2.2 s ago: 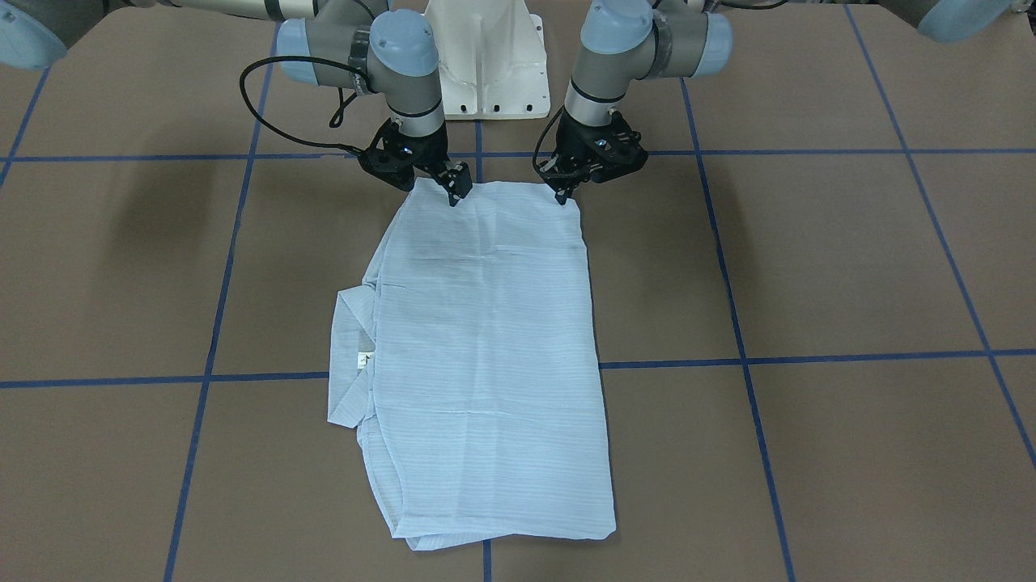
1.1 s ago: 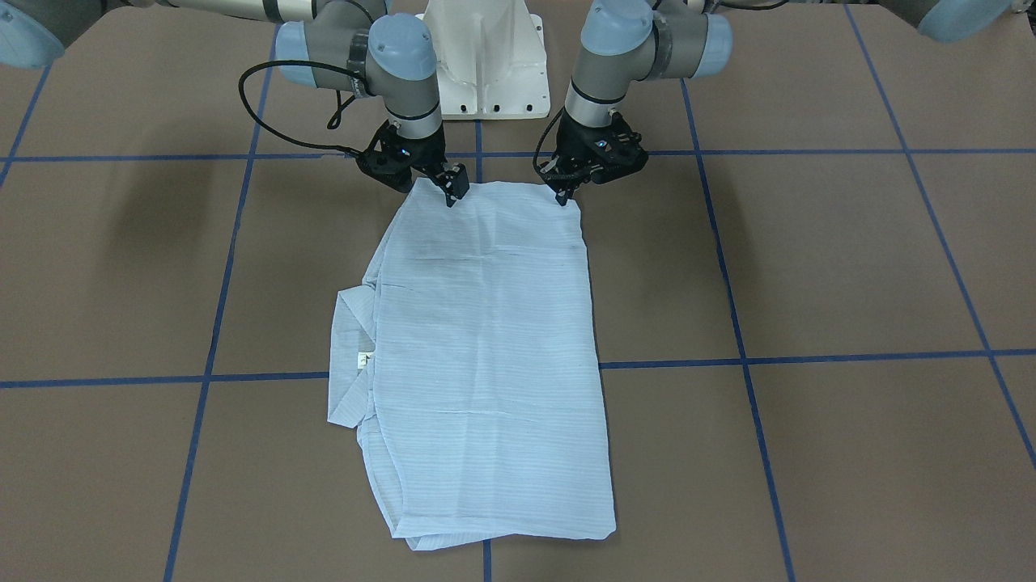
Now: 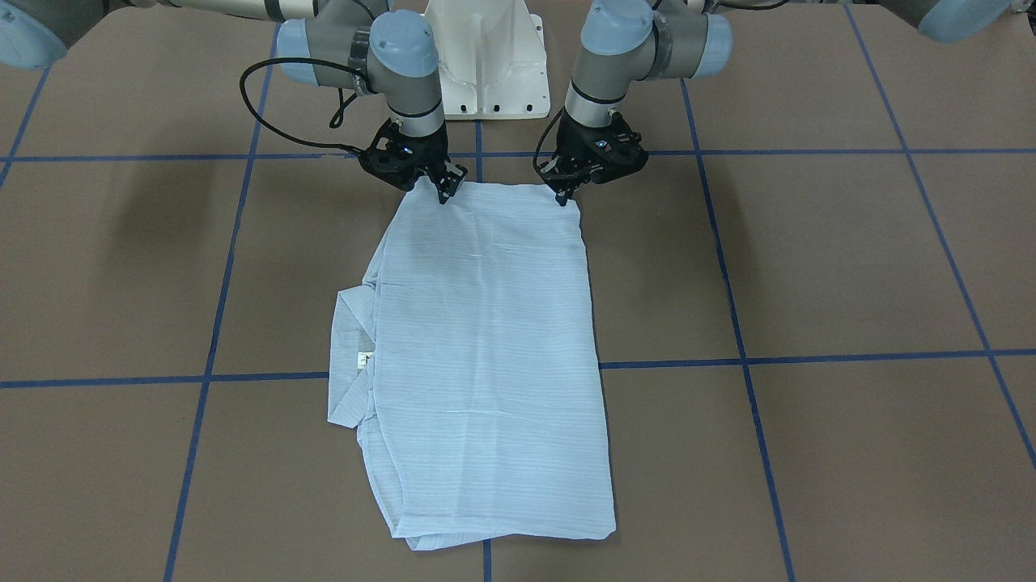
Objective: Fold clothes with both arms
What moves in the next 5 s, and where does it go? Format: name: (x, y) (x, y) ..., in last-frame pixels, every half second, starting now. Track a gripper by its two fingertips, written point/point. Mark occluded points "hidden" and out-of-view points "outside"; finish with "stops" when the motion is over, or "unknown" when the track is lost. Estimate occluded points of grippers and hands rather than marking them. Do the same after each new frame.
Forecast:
light blue shirt: (481, 369) (481, 369) (481, 361) (482, 291) (484, 220) (487, 222) (492, 243) (496, 270) (499, 277) (501, 284) (501, 290)
robot's left gripper: (562, 204)/(561, 204) (561, 203)/(560, 203) (553, 183)/(552, 184) (545, 129)/(544, 129) (534, 43)/(533, 43) (546, 45)/(545, 45) (576, 117)/(576, 117) (587, 181)/(586, 181) (602, 253)/(601, 254) (611, 309)/(610, 309) (617, 323)/(615, 324)
robot's right gripper: (443, 200)/(422, 189) (434, 196)/(433, 195) (433, 176)/(432, 176) (415, 135)/(415, 134) (414, 75)/(413, 75) (414, 84)/(413, 84) (417, 152)/(416, 151) (432, 232)/(431, 231) (447, 300)/(446, 299) (462, 336)/(461, 336) (469, 353)/(466, 351)

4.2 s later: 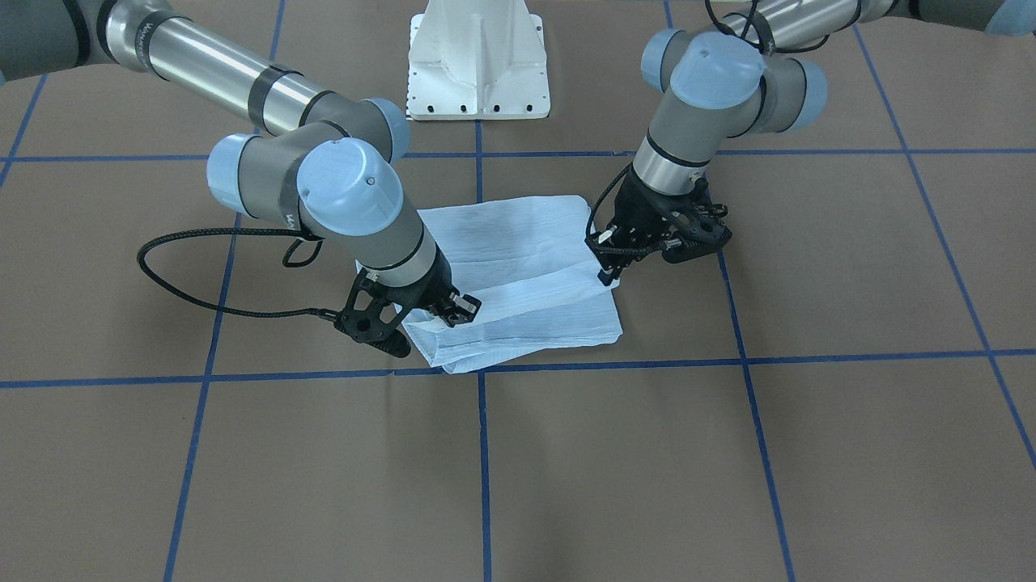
robot's left gripper: (605, 282)/(604, 282) (614, 319)/(613, 319) (623, 323)/(611, 327) (657, 320)/(614, 336) (742, 305)/(689, 316) (944, 284)/(875, 284) outside outside outside outside outside
robot's right gripper: (452, 319)/(451, 319) (467, 346)/(466, 345) (478, 359)/(456, 350) (505, 356)/(449, 340) (465, 360)/(400, 354) (214, 358)/(128, 371) outside outside outside outside outside

